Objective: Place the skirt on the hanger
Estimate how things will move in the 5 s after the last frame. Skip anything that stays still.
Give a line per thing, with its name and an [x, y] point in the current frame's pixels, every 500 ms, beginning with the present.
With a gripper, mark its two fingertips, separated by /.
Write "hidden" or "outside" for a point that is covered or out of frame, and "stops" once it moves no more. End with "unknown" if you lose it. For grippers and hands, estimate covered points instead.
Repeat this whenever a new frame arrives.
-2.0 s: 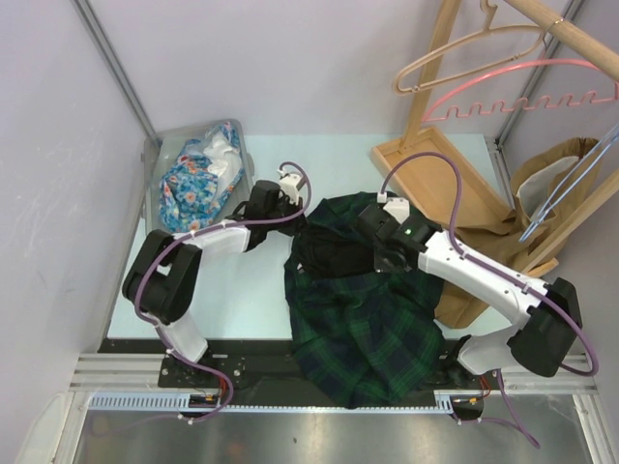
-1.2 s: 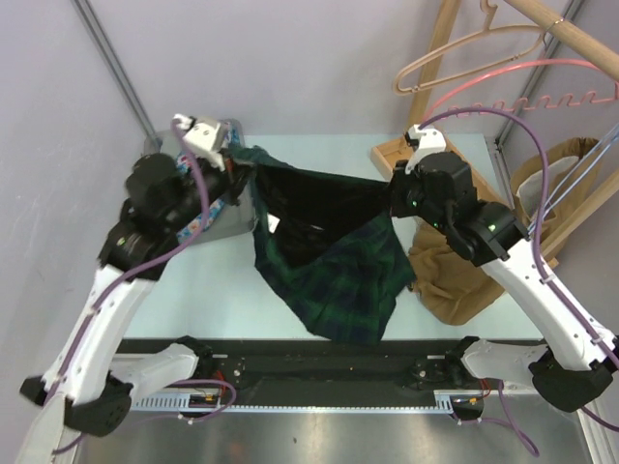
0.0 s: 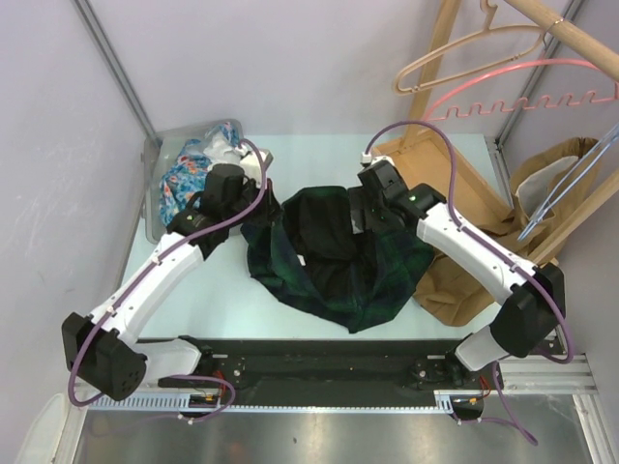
pink hanger: [530, 87] [530, 87] [530, 87] [530, 87] [530, 87] [530, 87] [530, 87] [530, 86] [536, 85] [535, 83] [517, 114]
robot's left gripper: [282, 209]/[282, 209] [283, 201]/[283, 201] [269, 235]/[292, 243] [279, 254]/[304, 262] [274, 218]/[274, 218] [281, 203]/[281, 203] [288, 203]/[288, 203] [291, 204]/[291, 204] stops
robot's right gripper: [358, 225]/[387, 220] [361, 225]/[368, 224] [373, 220]/[373, 220] [371, 221]/[371, 221] [377, 223]/[377, 223] [370, 211]/[399, 211] [445, 104]/[478, 120] [473, 72]/[505, 94] [500, 83]/[504, 86] [501, 84]/[501, 84] [476, 110]/[476, 110]

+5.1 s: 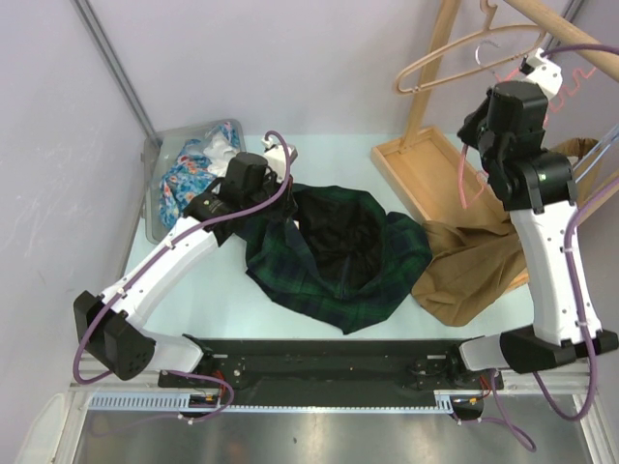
green plaid skirt: [335, 256] [335, 256] [335, 256] [335, 256] [333, 260] [332, 266] [325, 267] [318, 265] stops
pink hanger: [515, 118] [448, 159] [421, 207] [397, 256] [366, 276] [344, 274] [332, 269] [323, 269] stops
robot's left gripper: [296, 207]/[296, 207] [294, 206]/[294, 206] [288, 207]/[288, 207] [284, 208]/[284, 208] [275, 219]/[275, 219] [272, 232]/[272, 232] [265, 230]/[268, 232] [251, 223]/[276, 235] [218, 236]/[243, 245] [227, 234]/[250, 247] [250, 238]/[258, 245]
robot's right gripper: [471, 118]/[472, 119] [424, 168]/[424, 169] [389, 238]/[390, 238] [396, 279]/[396, 279] [367, 304]/[367, 304] [336, 283]/[337, 283] [323, 278]/[323, 278] stops

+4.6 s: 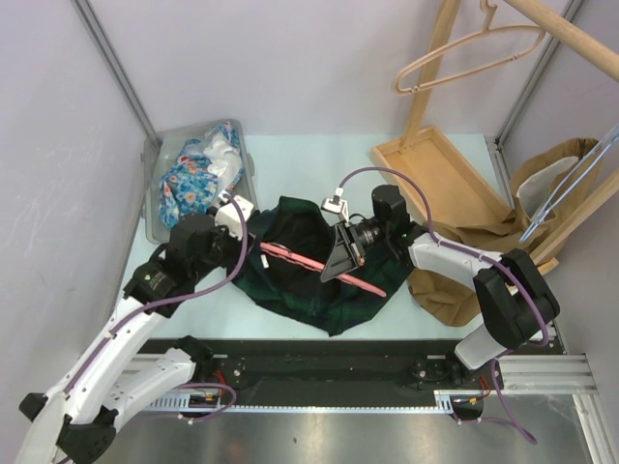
green plaid skirt: [317, 265] [317, 265] [317, 265] [318, 266] [318, 269] [317, 270] [316, 271] [313, 272] [309, 274] [305, 276] [300, 279]
pink hanger: [321, 269] [326, 268] [330, 268] [331, 273] [331, 278] [332, 282] [333, 283] [334, 286] [333, 289] stops
robot's left gripper: [229, 232]/[251, 246] [253, 238]/[258, 243] [262, 236]/[269, 244] [262, 237]/[271, 249] [266, 250]/[273, 265] [252, 252]/[260, 266] [259, 259]/[269, 281] [251, 257]/[263, 283] [258, 254]/[267, 273] [267, 260]/[272, 274] [269, 268]/[273, 279]
robot's right gripper: [320, 279]/[320, 279] [320, 277]/[320, 277] [323, 275]/[323, 275] [326, 285]/[326, 285] [328, 294]/[328, 294] [329, 293]/[329, 293] [332, 294]/[332, 294] [333, 297]/[333, 297] [332, 303]/[332, 303] stops

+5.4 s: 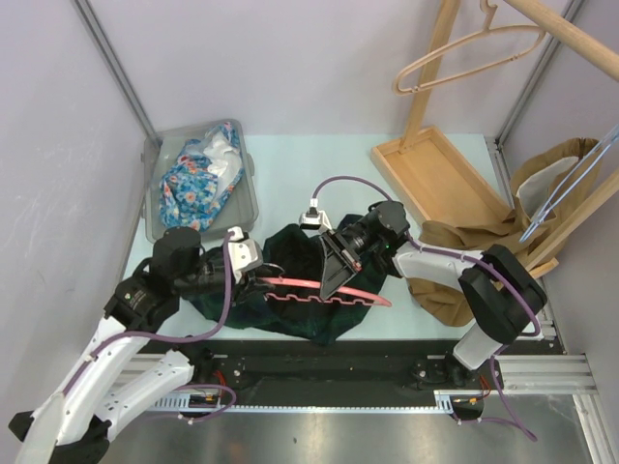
pink hanger: [322, 291] [320, 291] [322, 288] [322, 271] [294, 245] [290, 241] [286, 238] [284, 235] [291, 236] [298, 236] [303, 237]
robot's left gripper: [274, 275]/[277, 285] [274, 270]/[280, 291] [273, 278]/[274, 282] [277, 276]/[277, 278] [258, 261]/[259, 262] [256, 257]/[257, 258] [256, 255]/[257, 256] [255, 252]/[256, 253] [255, 253]/[256, 254] [258, 259]/[259, 260] [263, 260]/[264, 262]
robot's right gripper: [319, 298]/[318, 298] [312, 297]/[312, 297] [314, 292]/[314, 292] [322, 251]/[317, 257] [335, 200]/[349, 199] [330, 271]/[350, 259] [328, 296]/[348, 284] [321, 303]/[338, 291] [360, 276]/[360, 276] [356, 228]/[356, 228] [360, 212]/[360, 212]

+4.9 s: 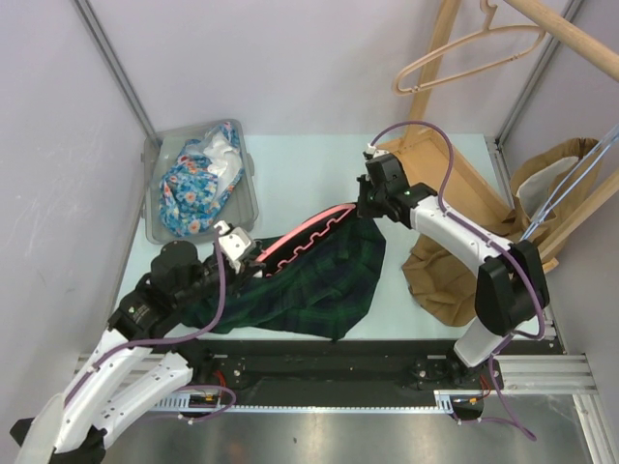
green plaid skirt: [297, 280] [297, 279] [295, 275] [289, 275] [291, 270] [293, 264] [298, 257] [309, 274] [309, 283] [309, 288] [312, 276]
pink hanger: [303, 237] [302, 240] [297, 243] [293, 243] [297, 238] [302, 233] [308, 226] [311, 253] [311, 267] [310, 274] [316, 252]
robot's left gripper: [263, 261]/[264, 262] [263, 261]/[264, 262] [263, 259]/[264, 260] [262, 255]/[264, 256] [258, 256]/[259, 257] [266, 259]/[267, 260] [272, 241]/[273, 242] [282, 253]/[282, 255] [286, 265]/[286, 267] [284, 270]/[284, 272] [281, 270]/[281, 271]
robot's right gripper: [359, 210]/[359, 210] [360, 208]/[360, 208] [355, 198]/[355, 198] [326, 218]/[326, 218] [305, 243]/[323, 231] [344, 195]/[363, 184] [325, 227]/[339, 197] [301, 261]/[308, 223] [301, 261]/[303, 248] [296, 270]/[296, 259] [292, 271]/[292, 269]

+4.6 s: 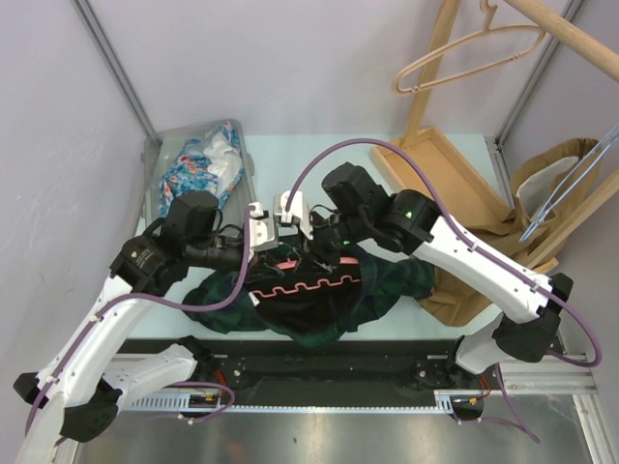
green plaid skirt: [309, 288] [312, 275] [315, 262] [347, 234] [379, 219] [400, 212] [423, 199] [455, 179] [495, 161] [504, 165] [508, 162]
pink hanger: [309, 275] [316, 250] [323, 225] [354, 193] [388, 178] [416, 170] [446, 153] [480, 131] [521, 105] [536, 98] [548, 92]
robot's left gripper: [284, 270]/[284, 272] [280, 269]/[281, 270] [229, 202]/[255, 230] [195, 184]/[232, 202] [198, 183]/[235, 198] [200, 185]/[237, 200] [202, 185]/[238, 200] stops
robot's right gripper: [295, 271]/[295, 260] [291, 271]/[291, 269] [304, 244]/[305, 242] [348, 182]/[350, 180] [393, 165]/[395, 164] [418, 168]/[421, 168] [446, 163]/[449, 164] [478, 123]/[482, 124] [526, 95]/[529, 96] [542, 99]/[545, 100] [560, 76]/[562, 78]

